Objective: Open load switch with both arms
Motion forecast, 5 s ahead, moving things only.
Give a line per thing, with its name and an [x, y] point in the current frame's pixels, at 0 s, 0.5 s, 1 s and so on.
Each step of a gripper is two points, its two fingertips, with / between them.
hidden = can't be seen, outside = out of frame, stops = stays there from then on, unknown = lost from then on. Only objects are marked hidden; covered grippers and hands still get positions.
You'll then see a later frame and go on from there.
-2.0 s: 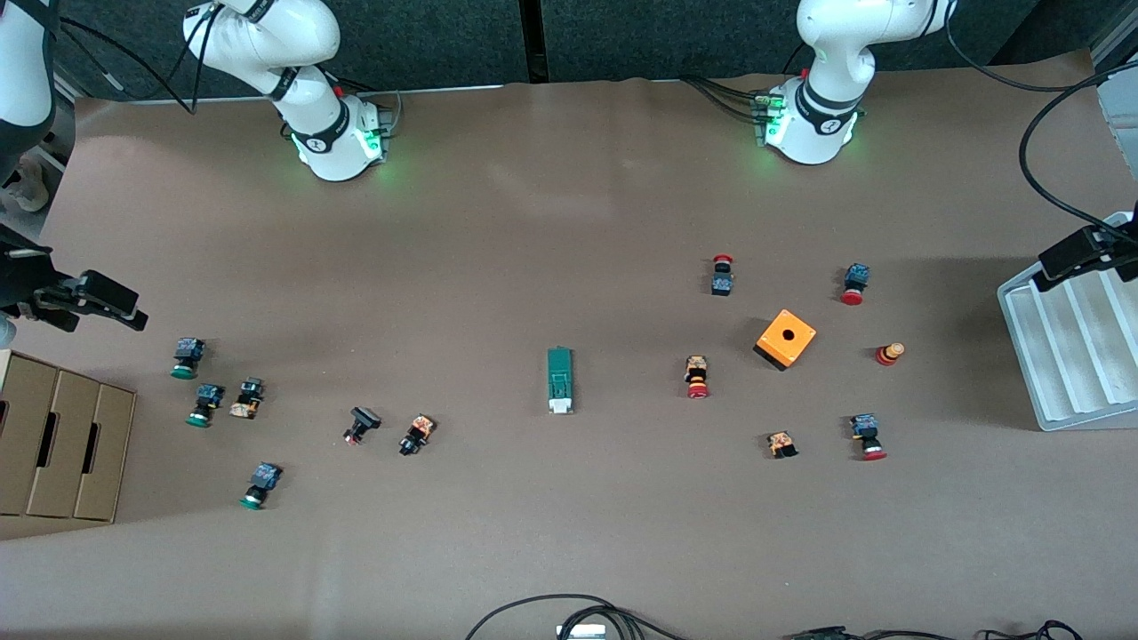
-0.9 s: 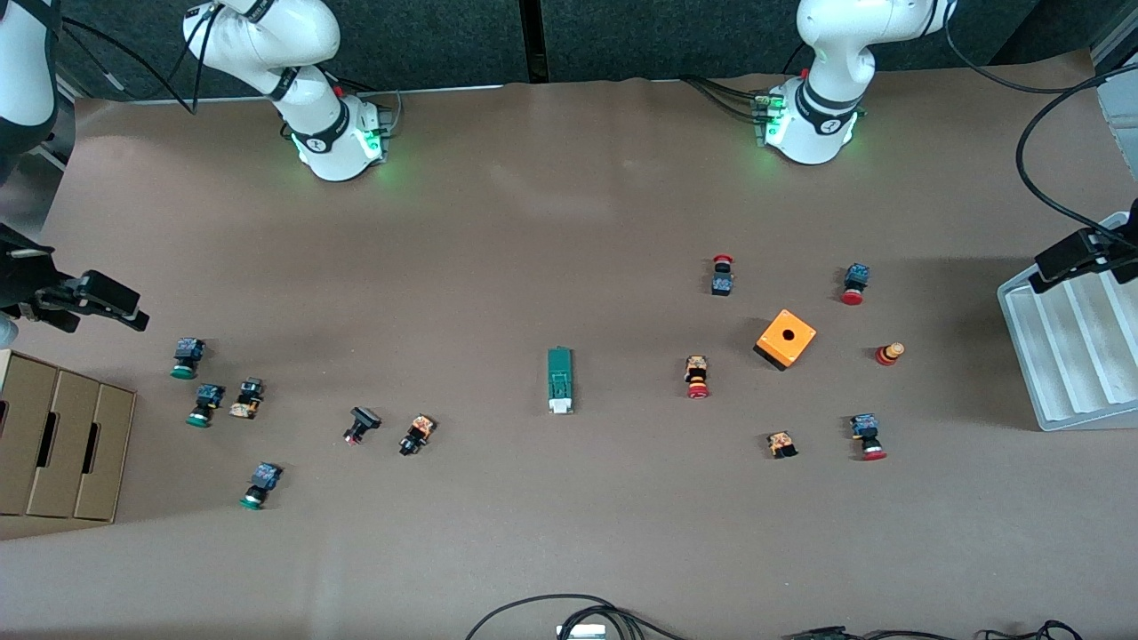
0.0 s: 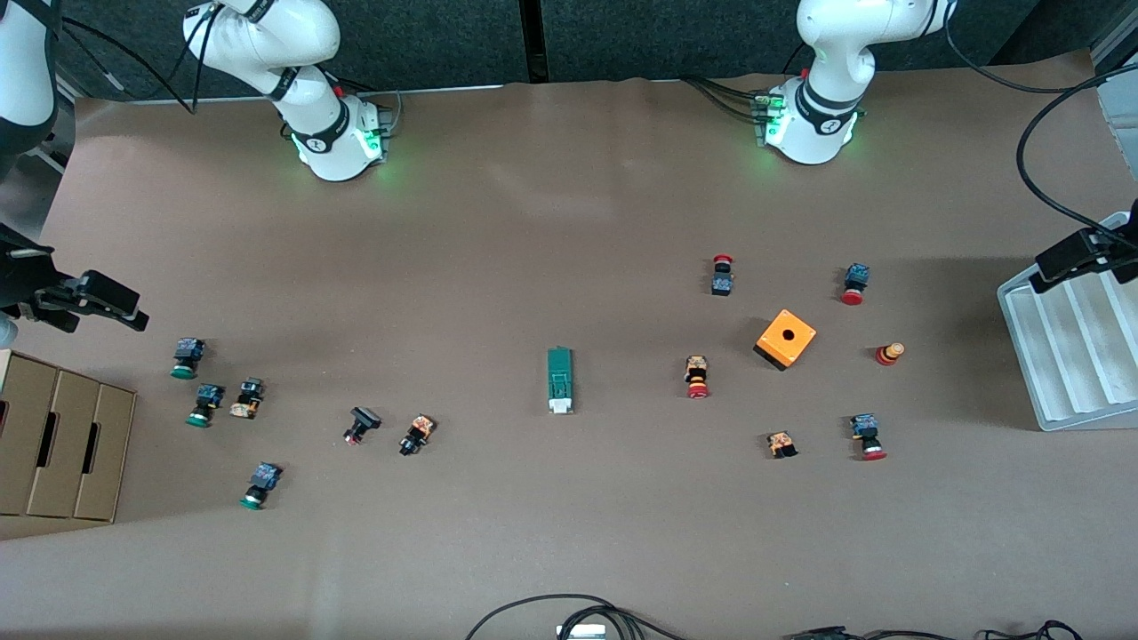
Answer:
robot's left gripper: [1037, 286]/[1113, 277] [1029, 289]/[1105, 280] [971, 294]/[1047, 293] [913, 293]/[991, 296] [836, 296]/[914, 297] [706, 302]/[782, 301] [602, 308]/[670, 301] [540, 300]/[600, 291] [515, 316]/[568, 307] [509, 328]/[560, 322] [517, 340]/[565, 338]
robot's right gripper: [78, 327]/[143, 326] [78, 327]/[143, 326] [78, 327]/[142, 326] [78, 327]/[142, 326] [62, 325]/[126, 327] [61, 326]/[122, 329] [94, 331]/[155, 332] [114, 367]/[175, 366] [175, 406]/[236, 403] [242, 400]/[303, 399] [316, 390]/[371, 401]

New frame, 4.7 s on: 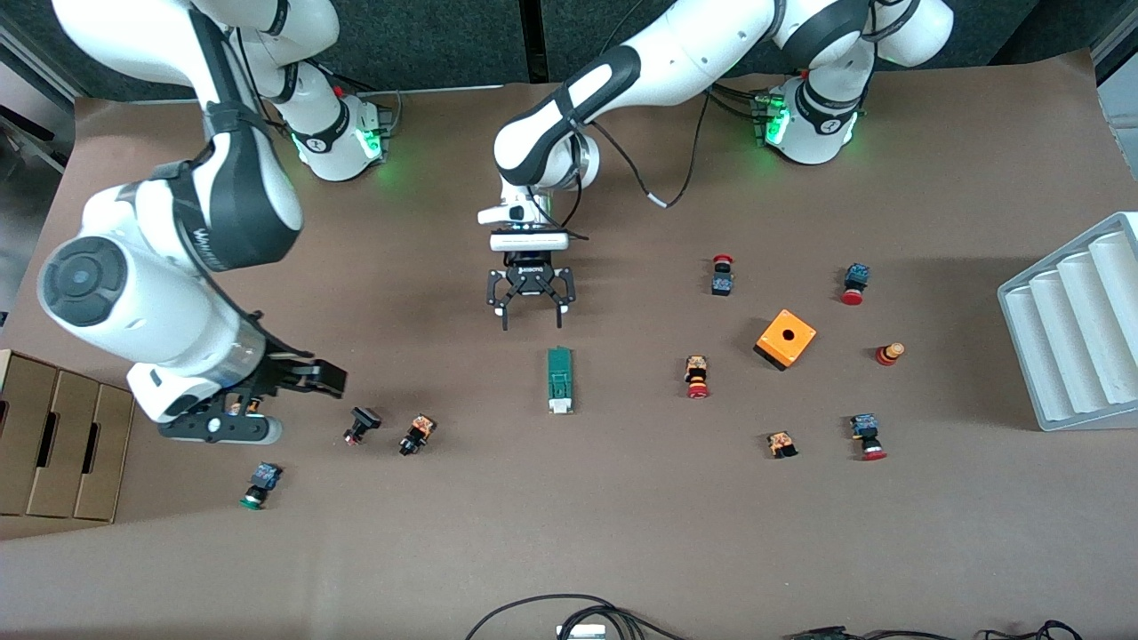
robot's left gripper: [508, 332]/[557, 330] [524, 346]/[571, 345] [530, 353]/[577, 351] [535, 360]/[582, 359] [535, 366]/[581, 367] [531, 367]/[577, 369] [535, 370]/[581, 372] [535, 370]/[580, 372] [532, 362]/[577, 364] stops
robot's right gripper: [278, 391]/[338, 394] [357, 388]/[409, 407] [455, 375]/[489, 416] [509, 359]/[522, 411] [534, 355]/[537, 408] [536, 368]/[536, 421] [547, 379]/[546, 429] [554, 387]/[553, 432] [561, 391]/[560, 430] [572, 391]/[572, 416] [571, 394]/[571, 415]

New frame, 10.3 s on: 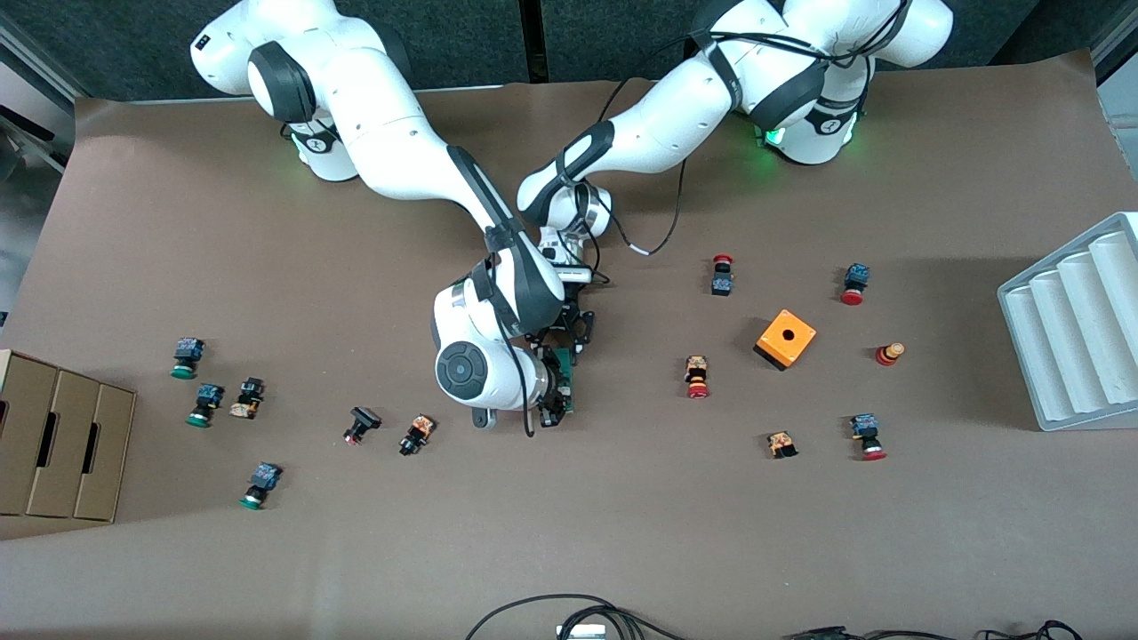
robot's right gripper: [565, 382]/[566, 398] [564, 380]/[566, 396] [561, 378]/[563, 394] [559, 373]/[561, 389] [561, 368]/[563, 384] [560, 362]/[562, 378] [560, 357]/[563, 373] [559, 353]/[562, 369] [560, 352]/[563, 368] [561, 351]/[564, 367] [524, 350]/[534, 393]

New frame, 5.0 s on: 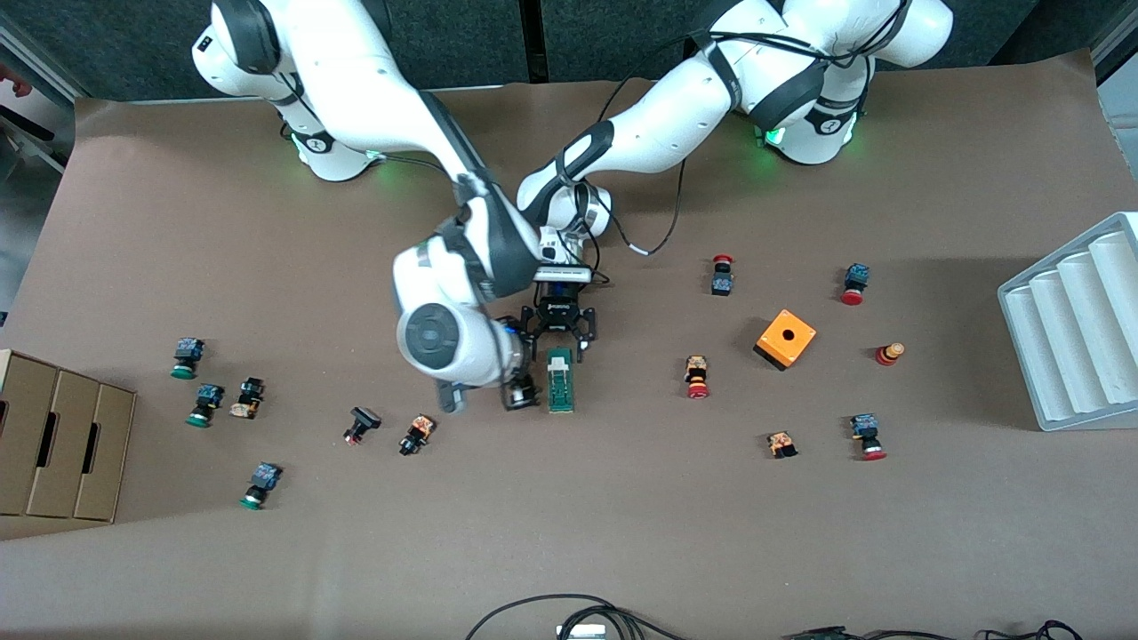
robot's left gripper: [536, 363]/[576, 364] [534, 361]/[579, 363] [528, 358]/[575, 358] [506, 332]/[556, 330] [485, 291]/[542, 287] [488, 264]/[555, 256] [523, 242]/[597, 236] [602, 245]/[685, 243] [754, 277]/[845, 284] [897, 308]/[984, 299] [1023, 316]/[1104, 307]
robot's right gripper: [530, 349]/[538, 389] [398, 352]/[425, 402] [203, 321]/[248, 353] [22, 299]/[91, 301] [38, 314]/[109, 311] [41, 316]/[113, 312] [40, 323]/[111, 319] [53, 333]/[125, 327] stops

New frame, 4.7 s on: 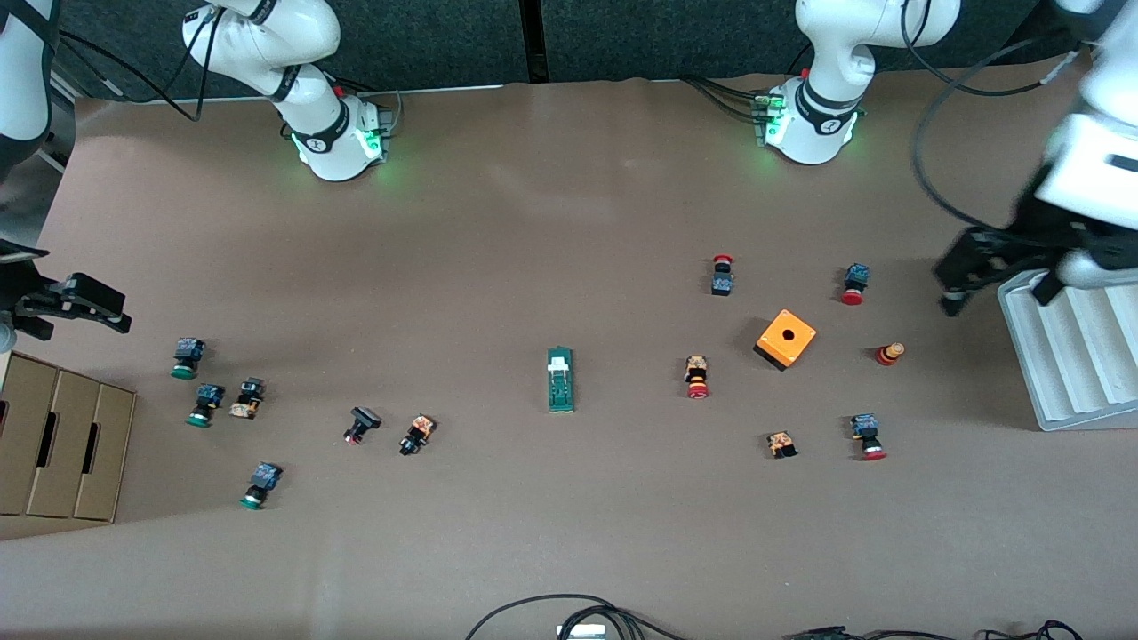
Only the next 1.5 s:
robot's left gripper: [946, 311]/[1030, 301] [1049, 313]/[1124, 303] [1028, 311]/[1104, 303] [1015, 302]/[1090, 295]

